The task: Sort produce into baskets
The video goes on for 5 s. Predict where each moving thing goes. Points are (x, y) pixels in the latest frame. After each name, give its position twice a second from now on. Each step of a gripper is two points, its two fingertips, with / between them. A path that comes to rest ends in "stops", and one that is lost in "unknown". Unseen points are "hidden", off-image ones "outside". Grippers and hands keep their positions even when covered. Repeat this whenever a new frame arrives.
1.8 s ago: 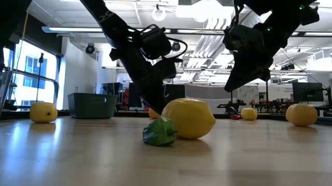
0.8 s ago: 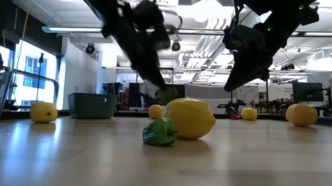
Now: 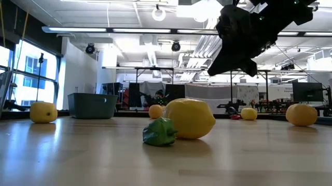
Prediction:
red chili pepper: (235, 117) (235, 117) (235, 117) (235, 117) (235, 117) (235, 117) (204, 88) (172, 50) (152, 18) (150, 15) (147, 11)
robot's left gripper: outside outside outside outside outside (79, 5)/(79, 5) (99, 16)/(99, 16) (122, 21)/(123, 16) (144, 15)/(145, 7) (153, 12)/(154, 7) (152, 6)/(152, 6)
robot's right gripper: (209, 75)/(209, 75) (206, 72)/(206, 72) (203, 72)/(203, 72) (215, 73)/(220, 75) (234, 104)/(238, 103) (234, 117)/(237, 114) (219, 108)/(219, 108) (171, 50)/(171, 51) (151, 17)/(151, 18) (151, 17)/(151, 18) (149, 13)/(150, 16)

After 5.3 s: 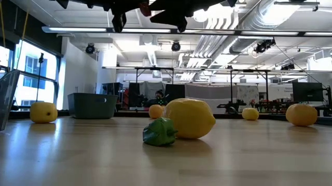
wrinkled green pepper: (159, 132) (159, 132) (159, 132) (159, 132) (159, 132) (159, 132) (159, 132) (93, 77) hidden hidden hidden
robot's left gripper: (149, 3)/(149, 3) outside outside outside outside outside outside outside outside outside outside
robot's right gripper: (150, 10)/(151, 20) (152, 21)/(156, 31) (155, 24)/(162, 34) (161, 26)/(168, 37) (152, 32)/(160, 50) (148, 8)/(173, 47) (149, 101)/(182, 112) (151, 145)/(171, 145) (4, 6)/(8, 9) outside outside

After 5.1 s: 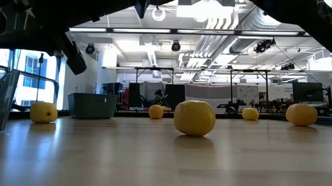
yellow lemon: (44, 112) (44, 112) (44, 112) (44, 112) (44, 112) (44, 112) (42, 112) (54, 103) (75, 89) (95, 74) hidden
robot's left gripper: outside (50, 6)/(50, 6) (54, 29)/(54, 29) (43, 45)/(43, 45) (48, 88)/(37, 85) (66, 98)/(43, 96) (57, 104)/(32, 102) (53, 111)/(28, 110) (65, 96)/(60, 94) (99, 67)/(103, 64) (95, 89)/(100, 88)
robot's right gripper: outside (44, 43)/(50, 48) (70, 76)/(70, 76) (113, 79)/(113, 79) (174, 73)/(174, 73) (185, 78)/(185, 78) stops

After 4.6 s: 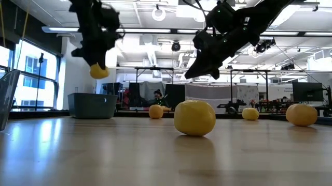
yellow lemon: (250, 114) (250, 114) (250, 114) (250, 114) (250, 114) (250, 114) (250, 114) (249, 114) (246, 114) (200, 90) (146, 68)
robot's left gripper: (97, 71)/(101, 69) (94, 92)/(99, 91) (97, 95)/(104, 93) (107, 83)/(113, 81) (123, 61)/(127, 59) (139, 70)/(142, 67) (137, 72)/(140, 68) (137, 72)/(140, 68) (136, 70)/(138, 66) (122, 62)/(123, 61) (112, 51)/(112, 51)
robot's right gripper: (185, 78)/(185, 78) (186, 80)/(186, 80) (186, 80)/(186, 80) (186, 80)/(186, 80) (183, 65)/(183, 65) (210, 53)/(210, 53) (249, 86)/(251, 87) (245, 107)/(257, 107) (244, 114)/(251, 114) (205, 96)/(210, 98) (139, 57)/(145, 62)

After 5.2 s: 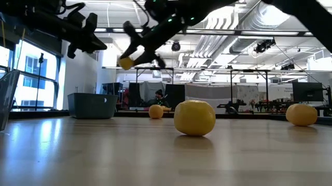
yellow lemon: (126, 63) (101, 74) (107, 86) (106, 94) hidden hidden hidden hidden hidden hidden hidden
robot's left gripper: (107, 48)/(107, 48) (99, 45)/(99, 45) (100, 44)/(100, 44) (102, 43)/(102, 43) (101, 43)/(101, 43) (103, 45)/(103, 45) (103, 45)/(103, 45) (103, 47)/(103, 47) (94, 65)/(94, 65) (96, 64)/(96, 64) (105, 59)/(105, 59)
robot's right gripper: (124, 59)/(130, 64) (99, 70)/(104, 75) (105, 83)/(111, 87) (104, 94)/(113, 99) (101, 93)/(114, 101) (117, 82)/(120, 84) (139, 58)/(139, 58) (129, 85)/(129, 85) (154, 89)/(154, 89) (202, 76)/(202, 76) (260, 80)/(260, 80)

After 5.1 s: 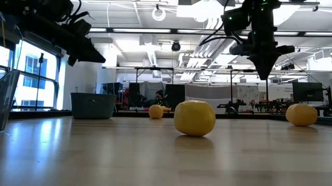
orange-yellow lemon: (301, 115) (301, 115) (301, 114) (303, 114) (304, 115) (279, 114) (276, 114) (275, 114) (274, 114) (251, 101) (185, 46)
robot's left gripper: (106, 61)/(106, 61) (106, 63)/(106, 63) (106, 63)/(106, 63) (106, 63)/(106, 63) (106, 63)/(106, 63) (106, 63)/(106, 63) (106, 63)/(106, 63) (106, 64)/(106, 64) (106, 63)/(106, 63) (106, 63)/(106, 63) (116, 33)/(116, 33)
robot's right gripper: (264, 80)/(265, 80) (296, 90)/(311, 87) (292, 105)/(312, 103) (292, 105)/(315, 103) (287, 104)/(313, 102) (267, 102)/(288, 102) (259, 87)/(285, 91) (262, 109)/(295, 111) (263, 123)/(292, 124) (257, 116)/(273, 116) (167, 46)/(174, 55)

